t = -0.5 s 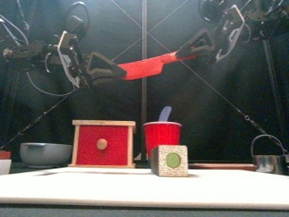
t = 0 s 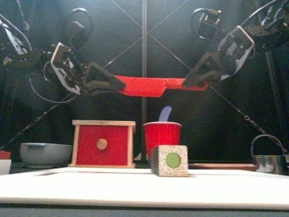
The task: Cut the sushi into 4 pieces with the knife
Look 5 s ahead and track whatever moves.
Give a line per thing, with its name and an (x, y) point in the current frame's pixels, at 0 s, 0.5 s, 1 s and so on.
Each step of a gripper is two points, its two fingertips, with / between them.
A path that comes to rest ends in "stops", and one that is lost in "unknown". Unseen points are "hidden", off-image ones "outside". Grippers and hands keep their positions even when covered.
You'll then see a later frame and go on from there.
red plastic knife: (155, 86) (160, 102) (165, 118) (169, 131) (172, 142) (174, 153) (173, 142) (172, 132) (171, 123) (173, 122) (177, 131)
robot's left gripper: (116, 79)/(116, 78) (120, 97)/(120, 96) (120, 113)/(120, 112) (122, 123)/(122, 123) (123, 128)/(123, 128) (124, 146)/(124, 146) (122, 154)/(122, 154) (126, 129)/(126, 129) (124, 107)/(124, 107) (123, 120)/(123, 119) (124, 129)/(123, 129)
robot's right gripper: (189, 79)/(189, 80) (197, 97)/(197, 97) (202, 108)/(202, 109) (204, 118)/(204, 118) (206, 124)/(205, 124) (210, 139)/(210, 139) (207, 144)/(207, 145) (204, 130)/(203, 130) (211, 105)/(210, 106) (213, 107)/(212, 108) (217, 121)/(216, 121)

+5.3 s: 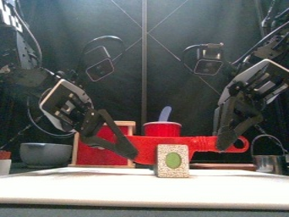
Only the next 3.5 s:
red plastic knife: (177, 148) (177, 158) (172, 150) (169, 133) (174, 127) (179, 140) (181, 159) (182, 159)
robot's left gripper: (121, 142)/(121, 142) (116, 167)/(116, 167) (118, 161)/(118, 161) (119, 123)/(119, 123) (119, 120)/(119, 120) (116, 150)/(116, 150) (112, 171)/(112, 171) (110, 171)/(110, 171)
robot's right gripper: (219, 134)/(218, 135) (220, 146)/(219, 146) (209, 147)/(209, 147) (209, 115)/(209, 116) (221, 112)/(220, 113) (228, 138)/(227, 139) (229, 151)/(228, 151) (231, 148)/(230, 149)

